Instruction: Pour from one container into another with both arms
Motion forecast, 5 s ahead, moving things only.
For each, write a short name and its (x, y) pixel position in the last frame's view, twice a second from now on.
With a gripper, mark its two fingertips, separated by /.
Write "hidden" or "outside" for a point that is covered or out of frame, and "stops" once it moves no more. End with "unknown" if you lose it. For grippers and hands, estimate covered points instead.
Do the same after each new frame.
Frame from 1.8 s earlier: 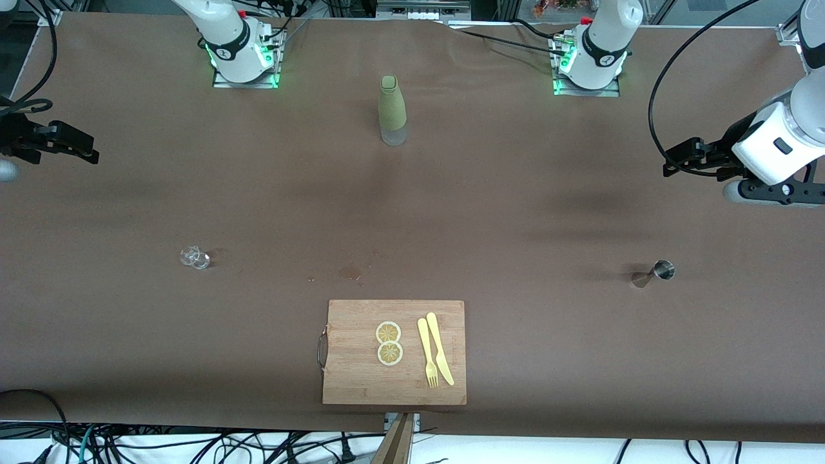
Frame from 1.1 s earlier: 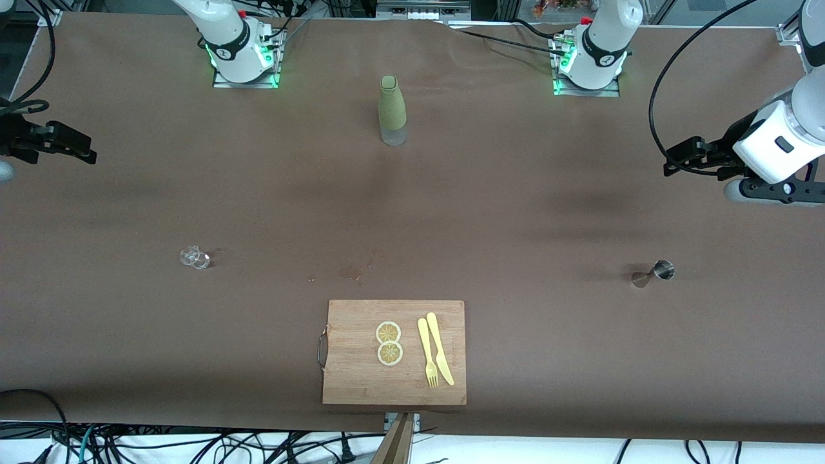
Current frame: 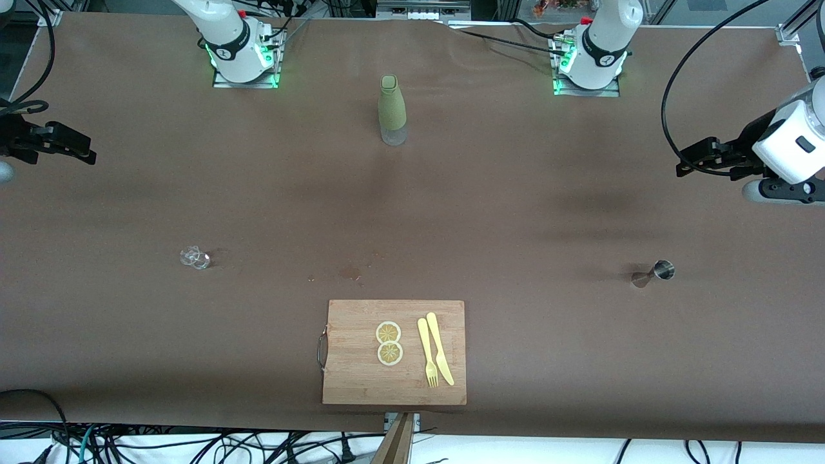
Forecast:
robot's left gripper: (679, 172)/(728, 174) (679, 172)/(728, 174) (679, 172)/(728, 174) (679, 171)/(728, 174) (679, 169)/(728, 172) (679, 169)/(729, 172) (705, 169)/(754, 174) (736, 183)/(781, 196) (739, 203)/(769, 226) (715, 219)/(730, 249) (689, 238)/(696, 271)
robot's right gripper: (37, 159)/(91, 159) (37, 159)/(91, 159) (37, 159)/(91, 159) (37, 159)/(91, 159) (37, 159)/(90, 159) (38, 160)/(91, 160) (55, 173)/(105, 173) (63, 178)/(112, 173) (74, 221)/(114, 199) (108, 248)/(129, 216) (138, 255)/(147, 221)

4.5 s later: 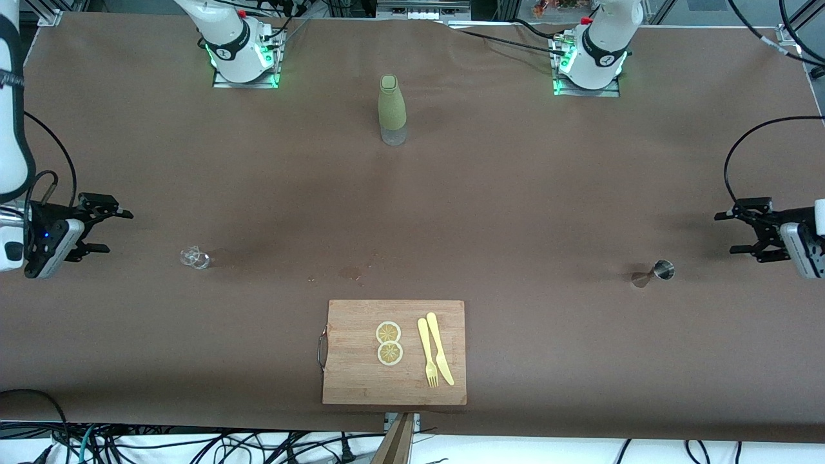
small clear glass cup: (195, 258) (195, 258) (195, 258) (195, 258) (195, 258) (195, 258) (195, 258) (195, 258) (195, 258) (202, 265) (231, 280)
steel jigger: (654, 273) (654, 273) (654, 273) (654, 273) (654, 273) (654, 274) (654, 276) (657, 280) (634, 284) (555, 285) (456, 276)
robot's left gripper: (716, 219)/(730, 249) (689, 238)/(697, 270) (664, 250)/(671, 283) (645, 259)/(653, 292) (648, 266)/(659, 299) (645, 272)/(653, 294) (645, 277)/(648, 288) (646, 279)/(648, 287) (641, 286)/(643, 295) (555, 288)/(555, 297) (443, 280)/(442, 288)
robot's right gripper: (108, 247)/(129, 216) (137, 254)/(146, 221) (165, 264)/(170, 229) (177, 271)/(183, 238) (181, 275)/(190, 242) (189, 275)/(197, 242) (196, 275)/(203, 243) (204, 276)/(211, 244) (215, 269)/(218, 255) (222, 272)/(224, 261) (246, 289)/(248, 279)

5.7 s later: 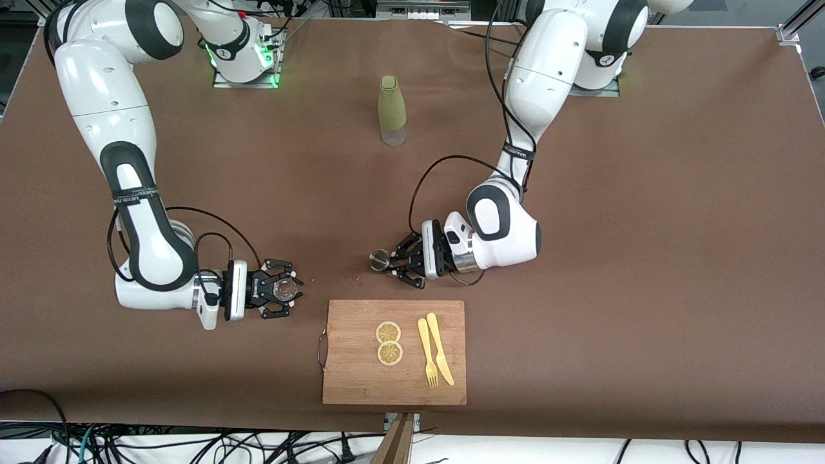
small clear glass cup: (286, 289) (304, 282) (313, 275) (327, 265) (333, 263) (338, 262) (338, 261) (340, 260) (341, 260) (342, 257) (344, 254)
steel jigger: (379, 263) (369, 265) (365, 267) stops
robot's left gripper: (383, 263)/(384, 271) (376, 262)/(377, 270) (372, 264)/(374, 272) stops
robot's right gripper: (306, 293)/(307, 283) (324, 284)/(324, 274) (330, 275)/(330, 265) (343, 264)/(342, 254) (346, 262)/(346, 253) (352, 260)/(352, 251) (348, 260)/(349, 251) (351, 258)/(351, 248) (349, 257)/(350, 248) (351, 254)/(352, 246) (350, 248)/(351, 239)

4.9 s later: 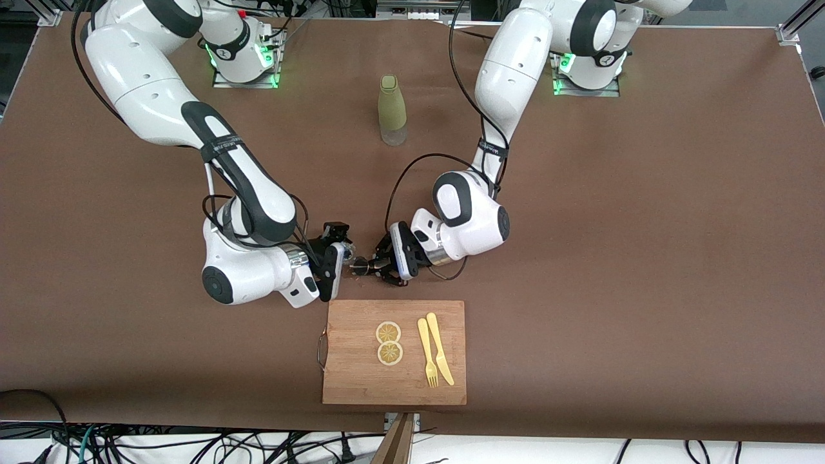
small clear glass cup: (344, 254) (343, 253) (339, 253) (334, 254) (320, 259) (286, 267) (246, 264) (225, 257) (217, 253) stops
steel jigger: (360, 268) (360, 268) (360, 268) (360, 268) (388, 273) (460, 266) (551, 254) (609, 250) (638, 251) stops
robot's left gripper: (367, 265)/(368, 273) (367, 265)/(368, 273) (367, 265)/(368, 273) (366, 265)/(368, 272) (384, 270)/(385, 278) (453, 268)/(451, 276) (550, 249)/(548, 256) (615, 252)/(614, 259) (633, 252)/(633, 259) (637, 248)/(637, 263) (666, 253)/(671, 287)
robot's right gripper: (350, 249)/(351, 240) (348, 245)/(350, 237) (348, 245)/(350, 237) (345, 247)/(346, 239) (334, 256)/(334, 247) (302, 272)/(301, 263) (263, 266)/(261, 258) (248, 257)/(247, 249) (241, 257)/(240, 248) (220, 269)/(220, 238) (161, 267)/(164, 233)

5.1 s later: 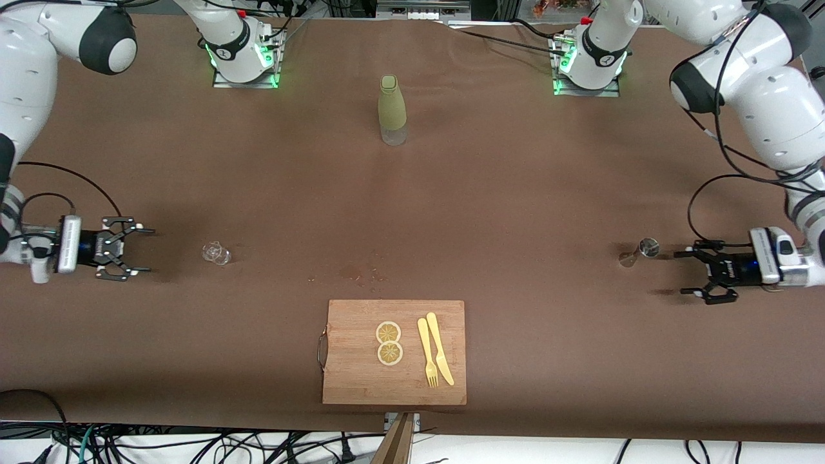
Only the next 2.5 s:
robot's left gripper: (675, 258)/(681, 291) (750, 253)/(759, 292) (773, 229)/(794, 275) (773, 182)/(820, 215) (735, 155)/(784, 176) (714, 150)/(766, 164)
robot's right gripper: (152, 268)/(155, 233) (92, 260)/(103, 224) (74, 212)/(109, 191) (58, 168)/(108, 160) (27, 162)/(82, 156) (24, 154)/(81, 153)

